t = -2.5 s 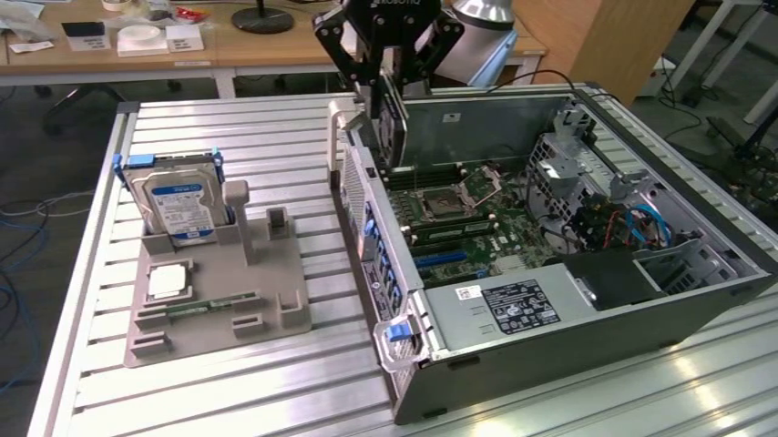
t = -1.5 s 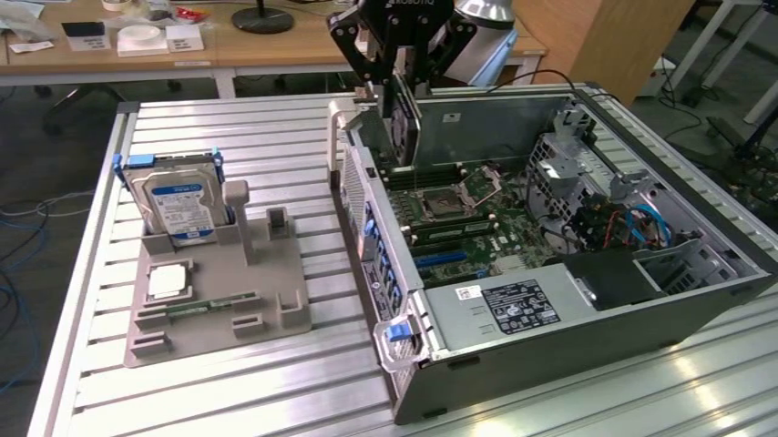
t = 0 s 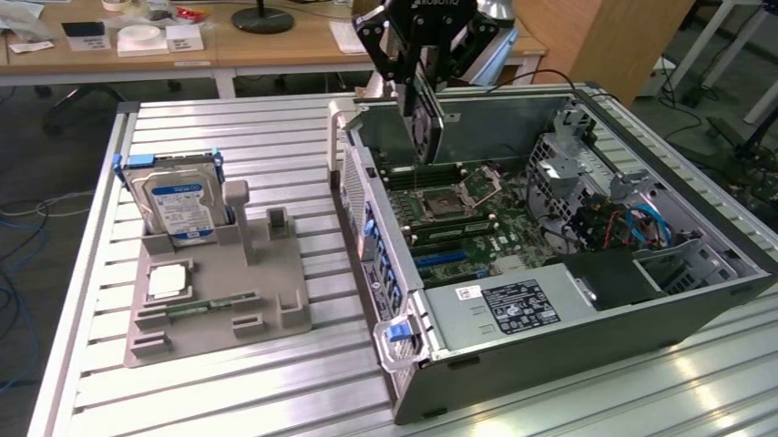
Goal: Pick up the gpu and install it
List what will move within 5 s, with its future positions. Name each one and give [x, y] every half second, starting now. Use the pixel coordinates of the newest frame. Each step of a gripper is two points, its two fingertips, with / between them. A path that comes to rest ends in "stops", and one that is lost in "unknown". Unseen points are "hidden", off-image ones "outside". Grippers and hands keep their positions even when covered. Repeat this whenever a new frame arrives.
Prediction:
graphics card: [419, 112] [426, 111] [433, 111] [440, 110] [449, 109] [458, 108] [467, 108] [475, 108] [484, 107] [489, 106] [494, 106]
gripper: [420, 112]/[404, 113] [425, 111]/[409, 112] [431, 111]/[415, 112] [438, 111]/[422, 111] [447, 110]/[431, 111] [455, 109]/[439, 110] [463, 109]/[447, 109] [471, 108]/[456, 109] [480, 107]/[465, 108] [491, 106]/[477, 107] [501, 106]/[486, 106]

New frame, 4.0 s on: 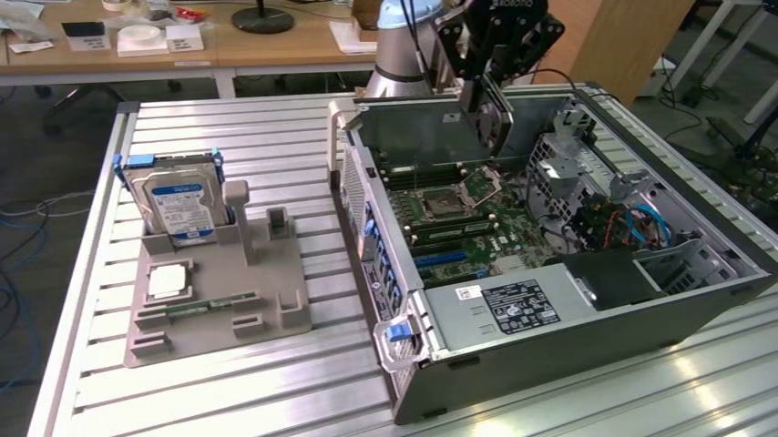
graphics card: [484, 107] [489, 106] [494, 106] [499, 105] stops
gripper: [480, 107]/[465, 108] [491, 106]/[477, 107] [501, 106]/[486, 106] stops

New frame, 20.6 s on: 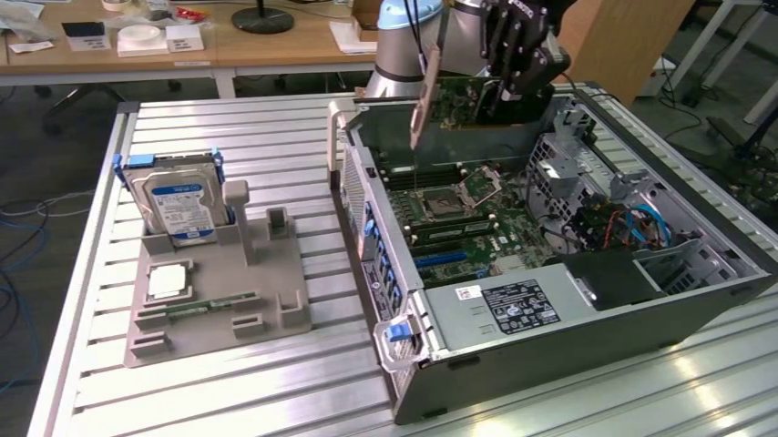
graphics card: [485, 102] [485, 102] [485, 103] [485, 103] [485, 105] [485, 105] [485, 106] [485, 107] [483, 112] [482, 117] [480, 121]
gripper: [489, 105]/[496, 115] [488, 105]/[496, 115] [489, 106]/[497, 115] [490, 106]/[497, 116] [489, 108]/[496, 117] [488, 109]/[496, 118] [488, 109]/[496, 118] [488, 109]/[496, 119] [487, 113]/[494, 122] [485, 119]/[492, 128] [484, 124]/[491, 134]

